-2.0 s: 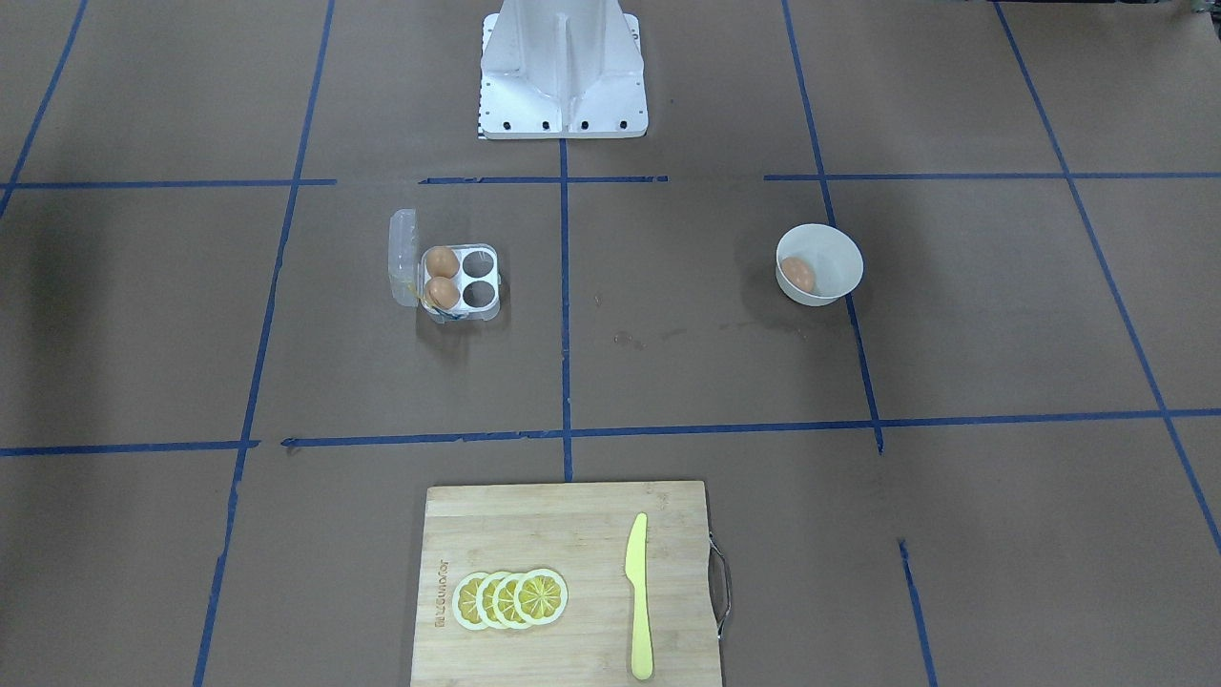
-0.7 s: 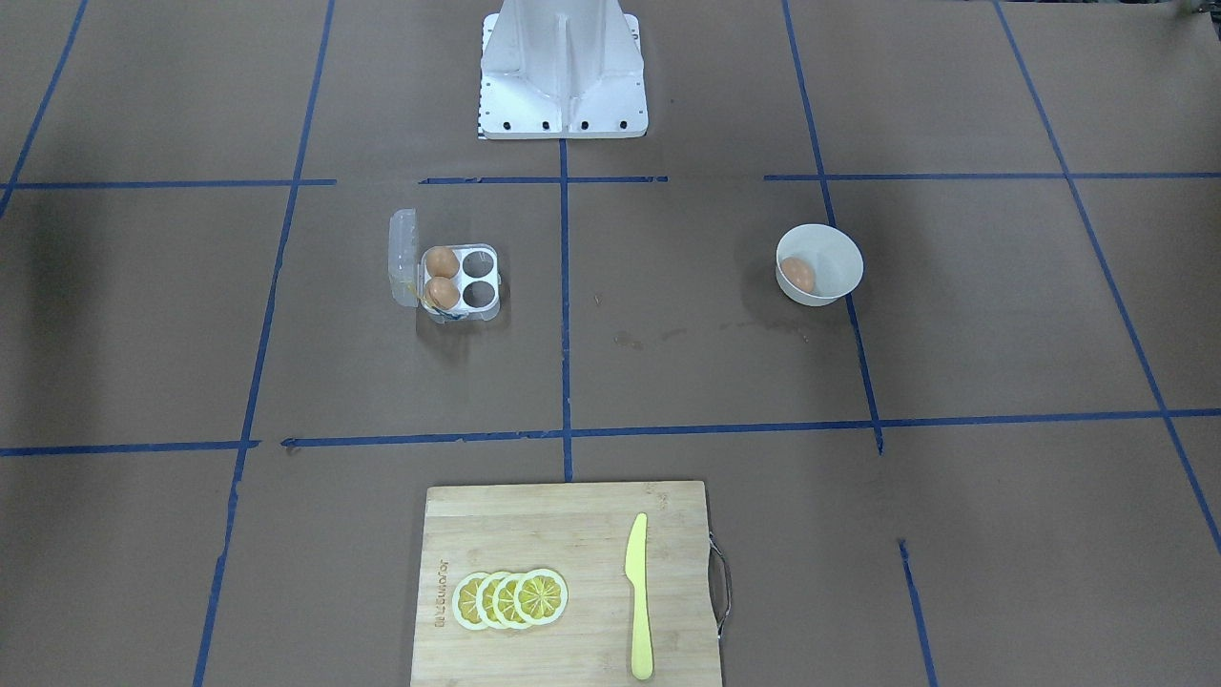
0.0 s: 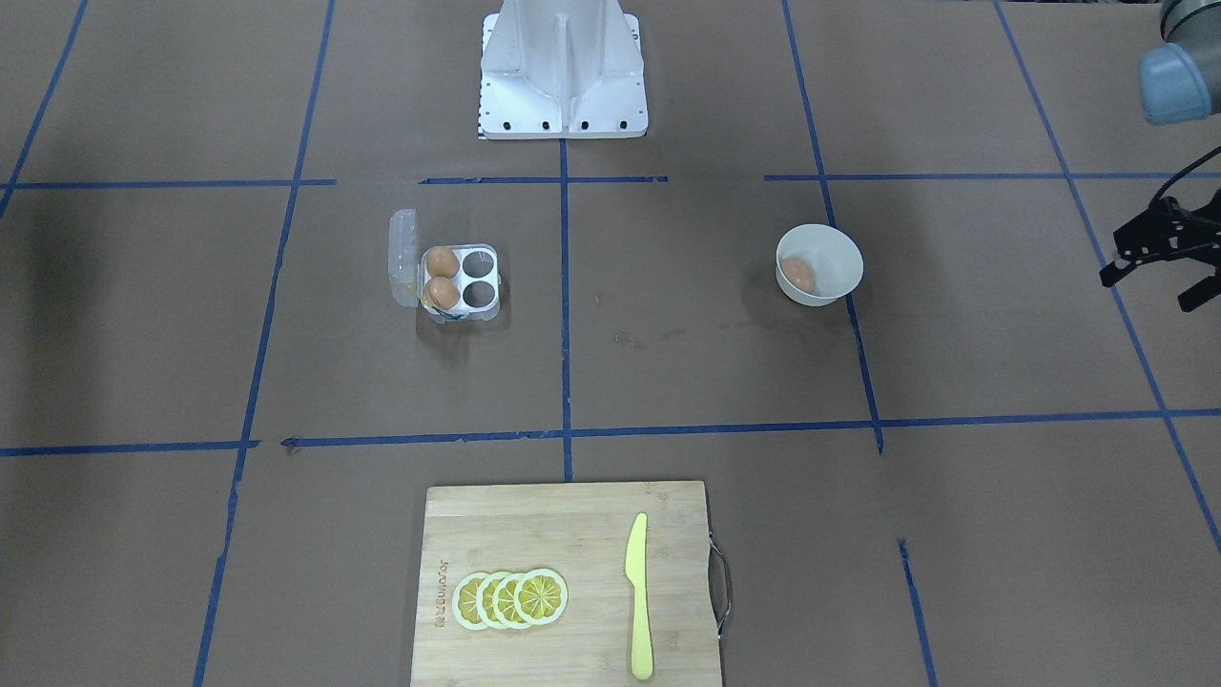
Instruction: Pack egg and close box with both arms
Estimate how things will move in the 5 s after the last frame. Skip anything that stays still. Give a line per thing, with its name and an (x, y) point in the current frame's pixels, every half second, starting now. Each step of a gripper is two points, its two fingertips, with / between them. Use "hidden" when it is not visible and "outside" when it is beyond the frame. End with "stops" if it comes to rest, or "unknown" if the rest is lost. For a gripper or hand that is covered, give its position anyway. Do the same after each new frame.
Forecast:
brown egg: (799, 275) (799, 275) (799, 275) (799, 275) (799, 275) (799, 275) (800, 276) (802, 277) (796, 279) (761, 280) (725, 282)
robot's left gripper: (1180, 305)/(1107, 282) (1037, 282)/(974, 267) (904, 261)/(848, 254) (852, 255)/(803, 251) (835, 258)/(793, 256) (831, 265)/(791, 264) (827, 270)/(787, 269) (823, 270)/(784, 269) (812, 271)/(785, 270) (826, 262)/(799, 260) (798, 268)/(770, 264)

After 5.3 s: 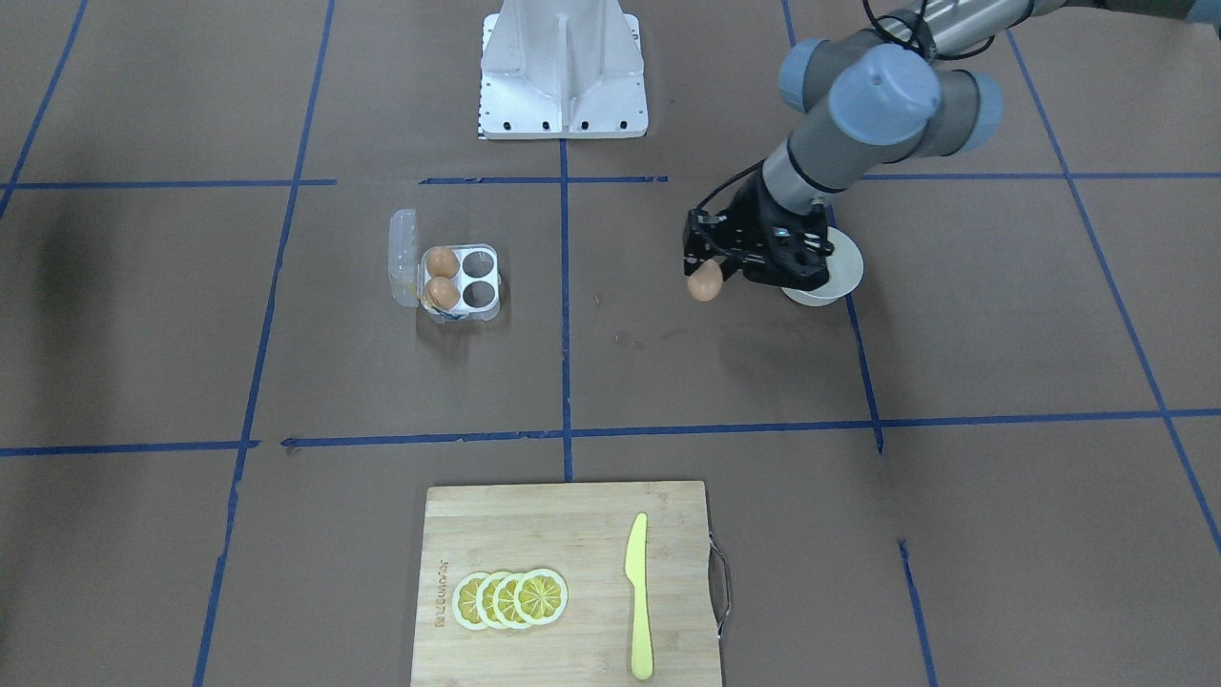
brown egg: (704, 282) (613, 275) (521, 267) (475, 263) stops
robot's left gripper: (717, 277)/(686, 271) (577, 264)/(545, 255) (501, 256)/(470, 245) (494, 259)/(463, 247) (494, 256)/(463, 245) (509, 259)/(453, 238) (527, 269)/(463, 245) (640, 295)/(576, 269) (776, 319)/(712, 291) (819, 319)/(755, 292) (834, 323)/(769, 297)
robot's right gripper: outside outside outside outside outside outside outside (170, 337)/(101, 354) (311, 307)/(297, 311) (383, 288)/(383, 288) (461, 263)/(461, 263)

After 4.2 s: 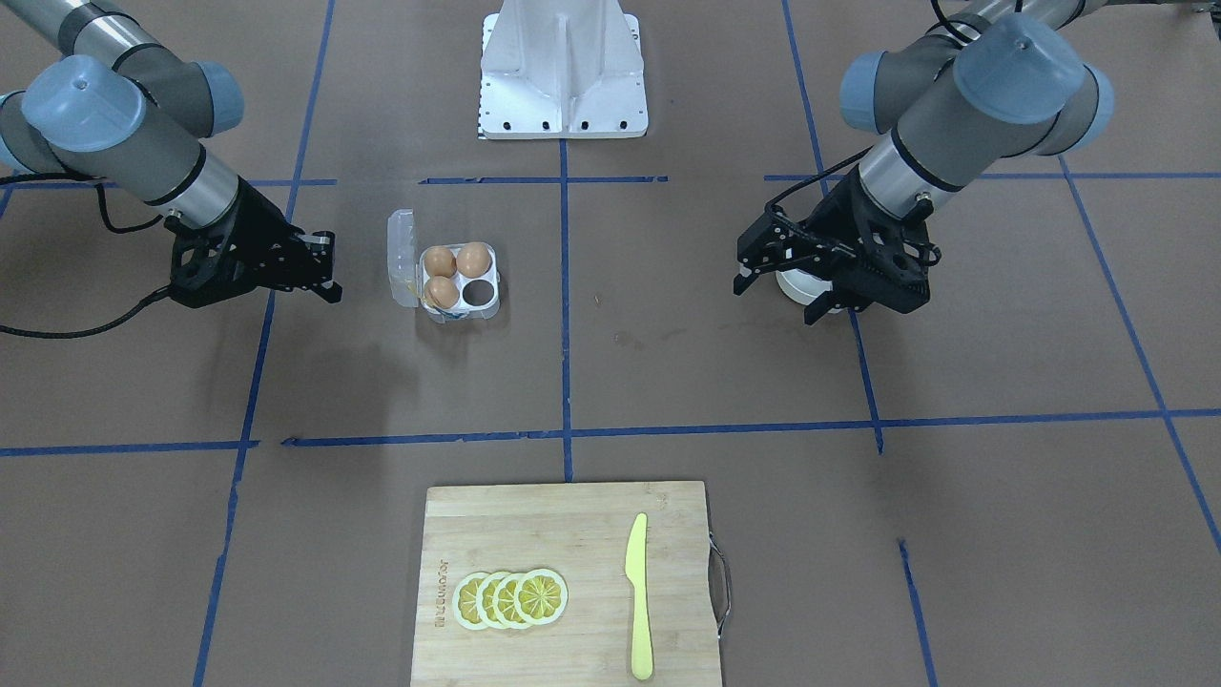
robot's left gripper: (802, 320)/(737, 292) (825, 319)/(760, 293) (853, 328)/(788, 302) (1021, 357)/(945, 327) outside/(1164, 350) outside outside outside outside outside outside
robot's right gripper: (338, 301)/(335, 301) (432, 276)/(432, 276) (413, 277)/(413, 277) (176, 354)/(175, 354) outside outside outside outside outside outside outside

